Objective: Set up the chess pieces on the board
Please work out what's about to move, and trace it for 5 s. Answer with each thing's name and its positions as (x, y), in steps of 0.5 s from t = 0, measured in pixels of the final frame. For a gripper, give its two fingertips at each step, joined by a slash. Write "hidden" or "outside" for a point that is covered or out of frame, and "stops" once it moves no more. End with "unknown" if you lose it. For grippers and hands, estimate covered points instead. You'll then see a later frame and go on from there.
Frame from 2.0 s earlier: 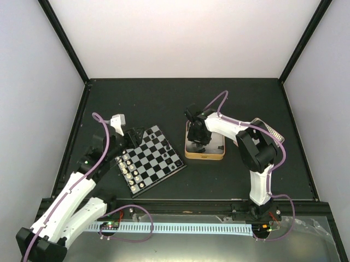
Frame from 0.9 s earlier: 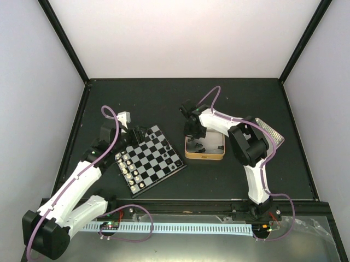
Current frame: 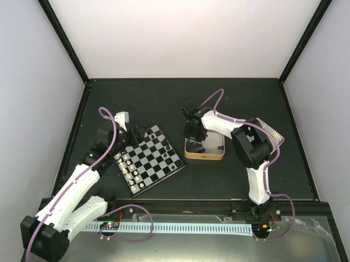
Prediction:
black chess piece: (191, 142) (190, 145) hidden hidden hidden hidden hidden (172, 130) (170, 133) (169, 138) (168, 140)
left gripper: (147, 128)/(145, 134) (147, 128)/(145, 134) (148, 128)/(146, 134) (148, 128)/(146, 134) (148, 129)/(146, 135) (148, 129)/(146, 135) (149, 129)/(148, 134) (159, 123)/(159, 126) (166, 126)/(165, 130) (170, 134)/(169, 138) (170, 137)/(169, 139)
right gripper: (189, 141)/(195, 142) (190, 142)/(195, 144) (188, 143)/(192, 145) (188, 141)/(191, 142) (189, 140)/(193, 141) (190, 140)/(193, 141) (191, 137)/(194, 138) (175, 130)/(176, 133) (170, 132)/(170, 135) (169, 137)/(169, 140) (168, 137)/(170, 142)

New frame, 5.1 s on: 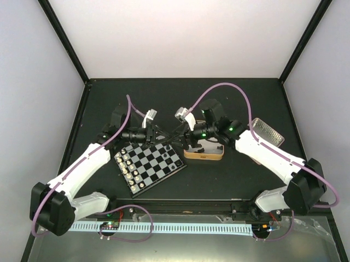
black chess piece: (167, 140) hidden hidden hidden (154, 129) (154, 129) (154, 129) (154, 129) (154, 129) (154, 129) hidden
left gripper: (169, 137)/(168, 139) (154, 126)/(151, 127) (157, 125)/(154, 125) (156, 128)/(154, 128) (155, 129)/(153, 129) (155, 126)/(151, 127) (154, 118)/(152, 122) (155, 117)/(153, 124) (155, 118)/(153, 124) (155, 118)/(153, 124) (160, 119)/(158, 125)
right gripper: (168, 137)/(170, 143) (184, 133)/(187, 140) (192, 130)/(194, 139) (195, 133)/(196, 145) (196, 133)/(197, 146) (195, 131)/(196, 142) (192, 127)/(193, 135) (189, 127)/(191, 133) (188, 128)/(192, 132) (189, 129)/(191, 131) (190, 132)/(191, 135)

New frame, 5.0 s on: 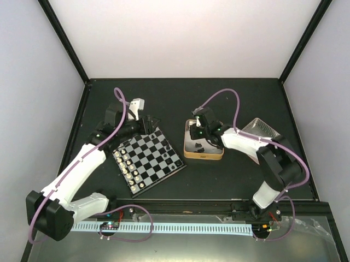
black chess piece: hidden (178, 134) (172, 135) (171, 134) (170, 127) (171, 118) (168, 113) (167, 111) (166, 111) (165, 120) hidden
left gripper: (161, 120)/(159, 125) (173, 126)/(171, 130) (174, 129)/(171, 135) (173, 130)/(171, 136) (171, 122)/(170, 127) (169, 112)/(168, 116) (168, 108)/(167, 111) (167, 108)/(166, 111) (167, 108)/(166, 112) (163, 112)/(163, 119) (138, 121)/(142, 133)
right gripper: (190, 132)/(191, 135) (178, 133)/(178, 136) (172, 134)/(173, 136) (171, 133)/(171, 136) (171, 126)/(171, 128) (172, 117)/(172, 120) (169, 112)/(169, 115) (167, 110)/(167, 113) (166, 110)/(166, 113) (165, 119)/(165, 121) (159, 123)/(161, 125)

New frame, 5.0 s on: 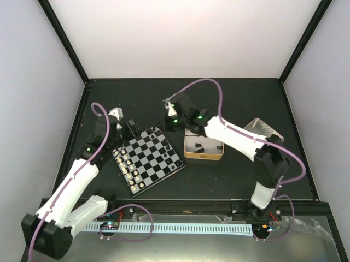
left gripper: (137, 121)/(141, 134) (120, 128)/(124, 142) (114, 127)/(120, 142) (116, 129)/(122, 144) (118, 129)/(123, 143) (127, 128)/(130, 141) (137, 127)/(136, 138) (139, 127)/(138, 137) (140, 127)/(139, 137) (140, 127)/(139, 136) (143, 127)/(142, 136)
right gripper: (159, 123)/(161, 126) (154, 135)/(156, 136) (153, 138)/(155, 139) (152, 137)/(155, 138) (152, 137)/(156, 139) (171, 134)/(176, 135) (189, 134)/(194, 136) stops

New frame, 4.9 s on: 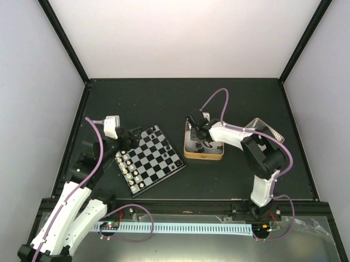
black chess pawn: hidden (180, 123) (170, 128) (169, 131) (168, 134) (164, 131) hidden hidden hidden hidden hidden
left gripper: (141, 127)/(140, 136) (154, 127)/(152, 132) (162, 124)/(162, 127) (166, 127)/(165, 130) (169, 130)/(169, 133) (164, 130)/(164, 132) (157, 143)/(155, 145) (161, 146)/(159, 148) (162, 147)/(160, 148) (162, 147)/(159, 148) (163, 144)/(159, 147)
right gripper: (192, 138)/(195, 138) (180, 122)/(181, 125) (169, 127)/(170, 129) (168, 130)/(169, 133) (167, 134)/(168, 136) (178, 124)/(172, 133) (184, 124)/(187, 132) (188, 126)/(191, 134) (190, 126)/(194, 135) (191, 126)/(194, 135) (195, 125)/(197, 135)

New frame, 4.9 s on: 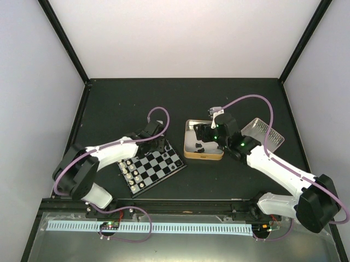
left gripper: (163, 145)/(159, 147) (160, 137)/(158, 141) (156, 134)/(154, 140) (154, 135)/(152, 141) stops
right gripper: (194, 126)/(196, 136) (202, 119)/(204, 126) (196, 121)/(201, 127) (200, 122)/(204, 127) (206, 126)/(209, 130) (212, 130)/(217, 132) (213, 132)/(219, 133) (212, 130)/(219, 132) (202, 129)/(210, 130) (194, 130)/(201, 131) (192, 132)/(199, 133)

